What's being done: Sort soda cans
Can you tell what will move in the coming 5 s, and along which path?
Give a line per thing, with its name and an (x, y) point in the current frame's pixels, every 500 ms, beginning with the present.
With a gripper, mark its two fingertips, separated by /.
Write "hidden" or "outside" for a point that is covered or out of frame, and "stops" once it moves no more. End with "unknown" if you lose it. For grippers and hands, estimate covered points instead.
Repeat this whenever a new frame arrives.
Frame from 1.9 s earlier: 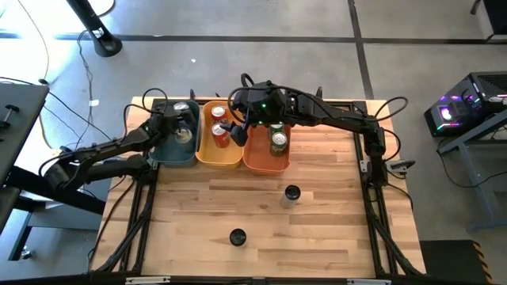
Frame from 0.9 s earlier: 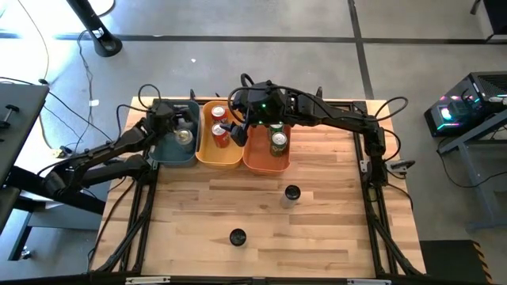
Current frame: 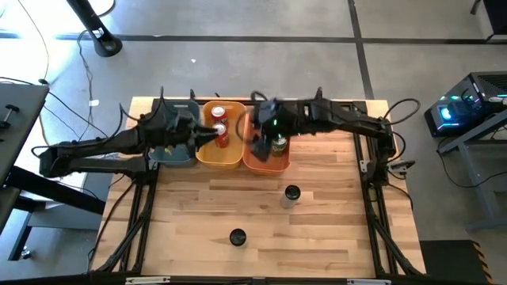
robot's left gripper: (218, 130)/(219, 134) (219, 151)/(219, 151) (219, 151)/(219, 151) (219, 148)/(219, 148) stops
robot's right gripper: (247, 139)/(253, 128) (281, 183)/(290, 176) (285, 200)/(297, 187) (275, 193)/(287, 181) (283, 198)/(294, 179) (285, 193)/(300, 176) (279, 201)/(294, 185) (284, 205)/(299, 189) (282, 208)/(294, 194) (296, 192)/(303, 181) (310, 142)/(321, 135)

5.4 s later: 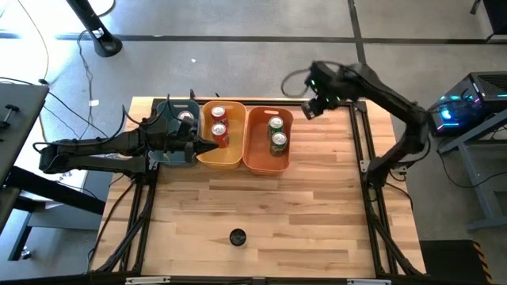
translucent bottle with black cap: (314, 107) (311, 115) (313, 119) (312, 120) (312, 120) (312, 120) hidden (312, 120) stops
robot's left gripper: (219, 146)/(219, 146) (219, 147)/(219, 147) (219, 146)/(219, 146) (219, 146)/(219, 146) (219, 146)/(219, 146) (219, 147)/(219, 147) (218, 155)/(218, 155) (230, 181)/(229, 187) (228, 197)/(221, 217) (235, 216)/(222, 236) (245, 224)/(232, 243)
robot's right gripper: (314, 109)/(326, 103) (307, 115)/(314, 108) (311, 119)/(319, 112) (309, 121)/(317, 115) (307, 122)/(320, 114) (314, 115)/(328, 106) (287, 135)/(295, 123) (279, 163)/(284, 145) (277, 173)/(279, 155) (272, 184)/(278, 168) (278, 190)/(285, 172)

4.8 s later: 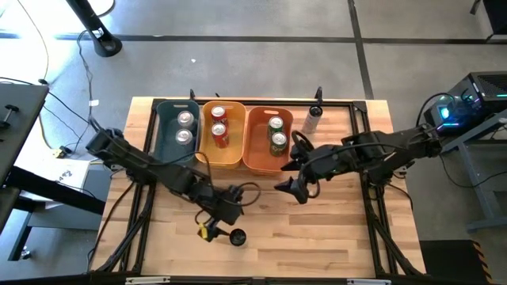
translucent bottle with black cap: (238, 237) (238, 237) (238, 237) (238, 237) (238, 237) (244, 228) (261, 203) (261, 201) (263, 198) (275, 192) (295, 188)
robot's left gripper: (242, 216)/(230, 235) (245, 224)/(234, 244) (246, 226)/(235, 246) (244, 231)/(233, 251) (248, 230)/(239, 249) (247, 228)/(241, 242) (262, 194)/(258, 210) (266, 191)/(262, 207) (268, 189)/(265, 206) (268, 182)/(265, 198) (250, 163)/(248, 189)
robot's right gripper: (275, 187)/(281, 170) (280, 192)/(286, 174) (282, 195)/(286, 176) (282, 195)/(286, 176) (282, 195)/(286, 176) (290, 204)/(293, 184) (292, 219)/(298, 198) (262, 214)/(269, 193) (250, 208)/(257, 186) (259, 202)/(264, 188) (290, 197)/(295, 183)

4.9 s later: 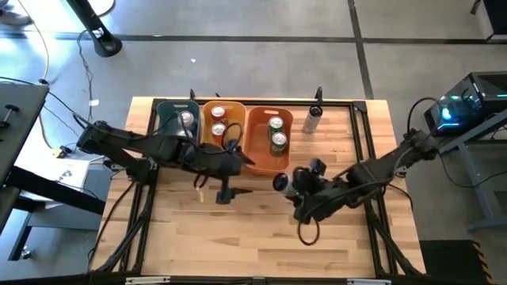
translucent bottle with black cap: (287, 187) (316, 187) (309, 163) (317, 144) (320, 138) (316, 137) (315, 137) (313, 138) (315, 139) stops
robot's left gripper: (255, 165)/(252, 191) (233, 164)/(233, 185) (232, 171)/(231, 187) (230, 154)/(232, 171) (227, 126)/(235, 137) (228, 118)/(235, 131) (228, 117)/(234, 130) (228, 116)/(234, 129) (225, 111)/(230, 122) (219, 104)/(224, 116) (218, 103)/(223, 115)
robot's right gripper: (285, 197)/(290, 183) (315, 207)/(323, 196) (299, 162)/(310, 158) (309, 143)/(319, 142) (309, 136)/(320, 135) (306, 135)/(317, 134) (307, 134)/(318, 134) (303, 136)/(317, 136) (305, 137)/(320, 134) (314, 132)/(329, 129) (311, 130)/(326, 127)

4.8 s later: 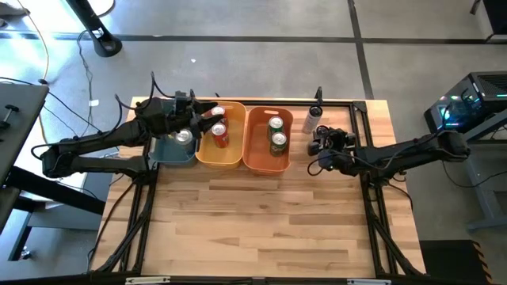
robot's left gripper: (218, 104)/(223, 115) (218, 103)/(223, 115) (210, 93)/(214, 106) (211, 115)/(209, 123) (214, 137)/(214, 137) (216, 160)/(216, 160) (213, 163)/(213, 163) (214, 163)/(214, 163) (207, 160)/(207, 160) (190, 151)/(190, 151) (187, 150)/(187, 150)
robot's right gripper: (313, 131)/(328, 128) (310, 128)/(325, 125) (315, 118)/(331, 113) (303, 116)/(305, 114) (300, 129)/(300, 129) (302, 130)/(302, 130) (301, 135)/(301, 135) (300, 139)/(300, 139) (298, 143)/(298, 143) (298, 143)/(298, 143) (303, 150)/(303, 150)

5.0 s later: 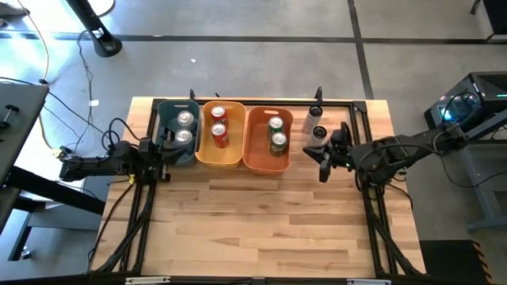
robot's right gripper: (302, 148)/(302, 148) (313, 162)/(313, 162) (316, 172)/(316, 172) (312, 174)/(312, 174) (315, 170)/(315, 170) (321, 163)/(321, 163) stops

